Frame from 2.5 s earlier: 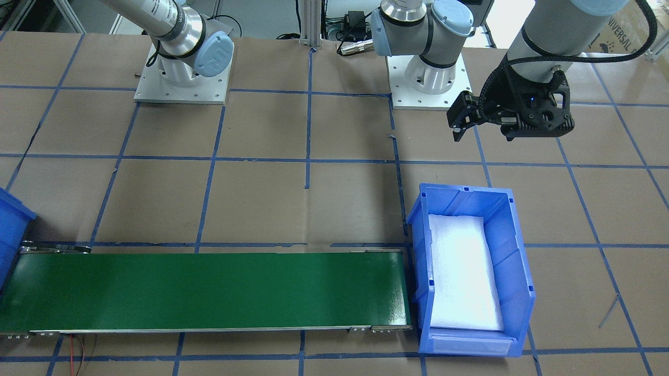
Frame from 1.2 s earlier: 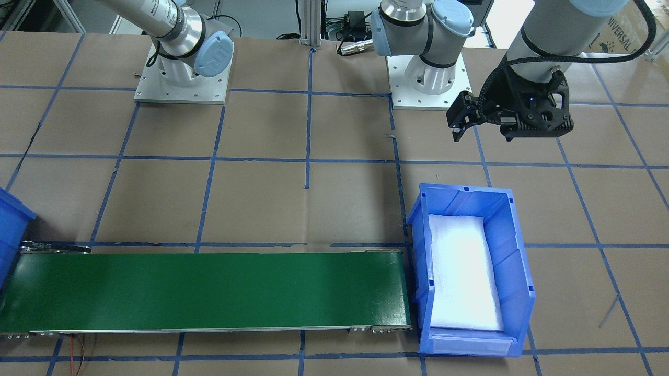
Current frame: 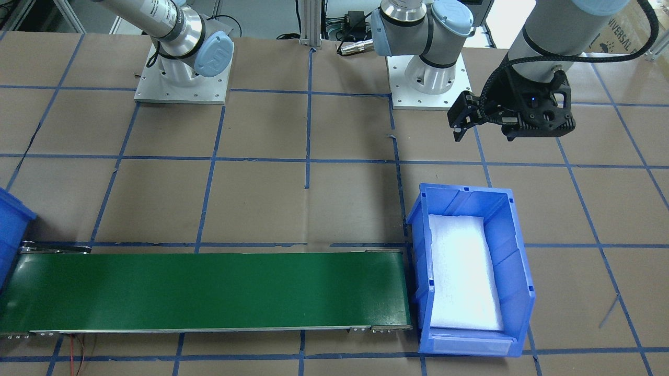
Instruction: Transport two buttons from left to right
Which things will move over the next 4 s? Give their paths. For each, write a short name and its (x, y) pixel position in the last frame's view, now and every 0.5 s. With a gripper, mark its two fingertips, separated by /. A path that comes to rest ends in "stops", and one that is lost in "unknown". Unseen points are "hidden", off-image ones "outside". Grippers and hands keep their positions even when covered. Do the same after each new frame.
robot's right gripper: outside outside outside outside outside outside (28, 194)/outside (149, 186)/(93, 183) (213, 175)/(160, 170)

